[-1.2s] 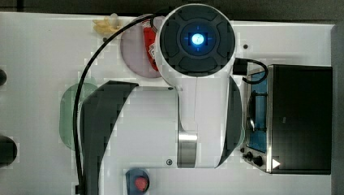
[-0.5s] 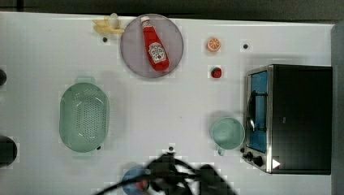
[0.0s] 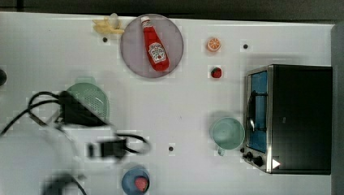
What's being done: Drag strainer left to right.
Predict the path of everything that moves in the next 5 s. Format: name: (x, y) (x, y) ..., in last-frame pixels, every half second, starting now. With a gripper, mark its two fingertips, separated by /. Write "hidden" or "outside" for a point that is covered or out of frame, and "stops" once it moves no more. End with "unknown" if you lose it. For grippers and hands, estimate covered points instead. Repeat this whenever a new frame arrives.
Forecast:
green oval strainer: (84, 117) (84, 117) (84, 117) (84, 117) (85, 117) (89, 117) (101, 117) (119, 116) (143, 116) (158, 116) (171, 115)
gripper: (116, 143)/(88, 120) (81, 149)/(64, 129) (74, 141)/(66, 117) (86, 135)/(82, 113) (100, 134)/(100, 112) (106, 128)/(106, 106) (118, 128)/(119, 106) (133, 126)/(134, 104) (158, 126)/(160, 105) (170, 124)/(171, 102) (187, 123)/(187, 101)

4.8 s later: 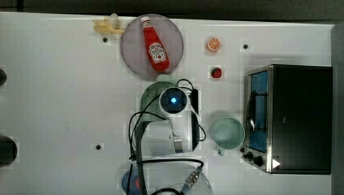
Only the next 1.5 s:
green oval strainer: (164, 116) (182, 114) (194, 117) (194, 118)
gripper: (179, 124)/(179, 103) (196, 122)/(197, 100) (206, 127)/(207, 105) (204, 125)/(196, 103)

